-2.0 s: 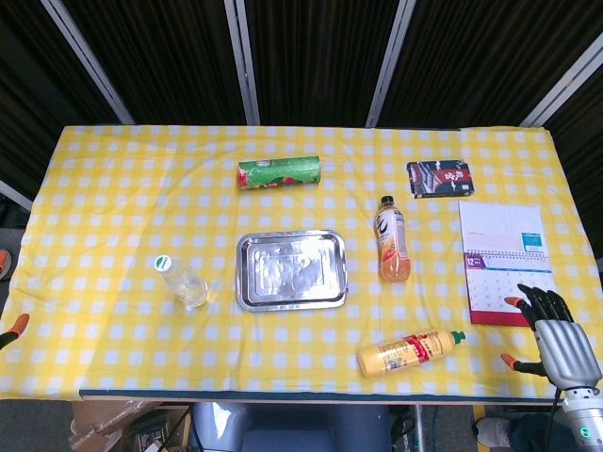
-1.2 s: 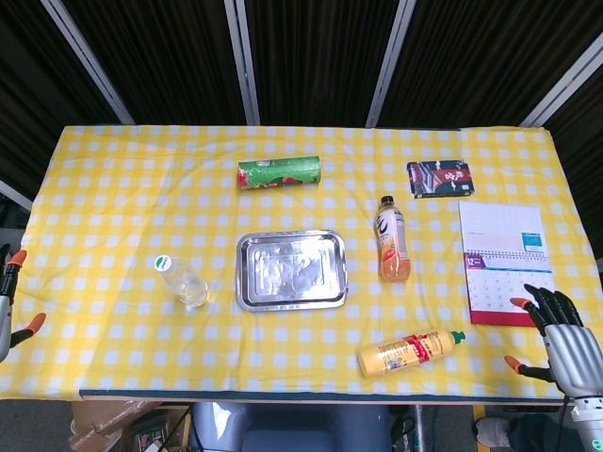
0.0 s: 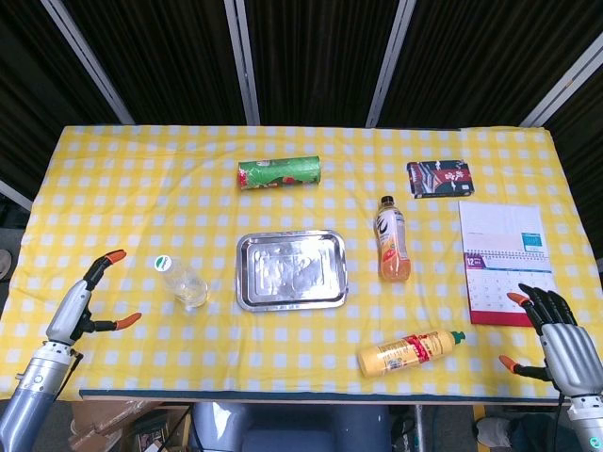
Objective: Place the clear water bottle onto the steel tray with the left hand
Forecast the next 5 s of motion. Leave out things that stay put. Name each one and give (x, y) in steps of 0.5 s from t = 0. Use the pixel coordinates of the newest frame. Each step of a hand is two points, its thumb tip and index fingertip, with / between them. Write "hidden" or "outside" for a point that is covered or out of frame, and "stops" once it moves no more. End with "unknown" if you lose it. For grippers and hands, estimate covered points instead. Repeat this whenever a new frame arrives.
clear water bottle: (183, 282) (183, 282) (183, 282) (184, 282) (187, 277) (176, 268) (155, 252) (150, 246) (140, 247) (151, 247) (149, 244)
left robot hand: (140, 315)/(125, 252) (156, 307)/(142, 251) (185, 306)/(174, 253) (199, 302)/(195, 262) (204, 290)/(204, 266) (196, 283)/(195, 258) (180, 269)/(179, 238) (180, 263)/(178, 228) (165, 263)/(162, 234) (177, 264)/(174, 235) (180, 261)/(177, 227)

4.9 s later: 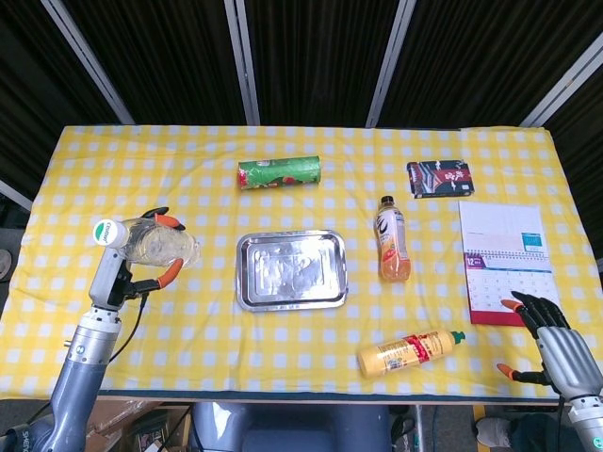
clear water bottle: (150, 242) (145, 251) (176, 249) (223, 252) (151, 242) (72, 238) (183, 248) (166, 242) (109, 236) (223, 250) (274, 256)
left robot hand: (182, 260)/(179, 224) (170, 265)/(167, 237) (199, 265)/(197, 238) (244, 270)/(243, 241) (176, 259)/(172, 230) (103, 251)/(94, 223) (205, 264)/(203, 234) (190, 259)/(187, 228) (136, 250)/(128, 222) (240, 268)/(232, 239) (287, 273)/(280, 244)

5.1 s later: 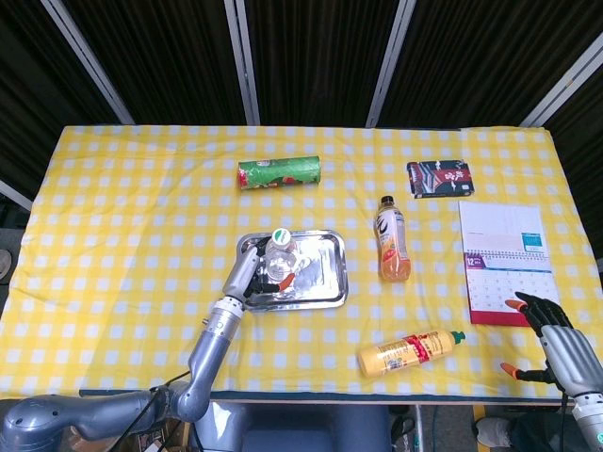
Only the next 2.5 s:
left robot hand: (293, 274)/(286, 245) (301, 271)/(295, 244) (300, 274)/(294, 245) (299, 287)/(287, 238) (285, 294)/(280, 234) (154, 286)/(143, 229)

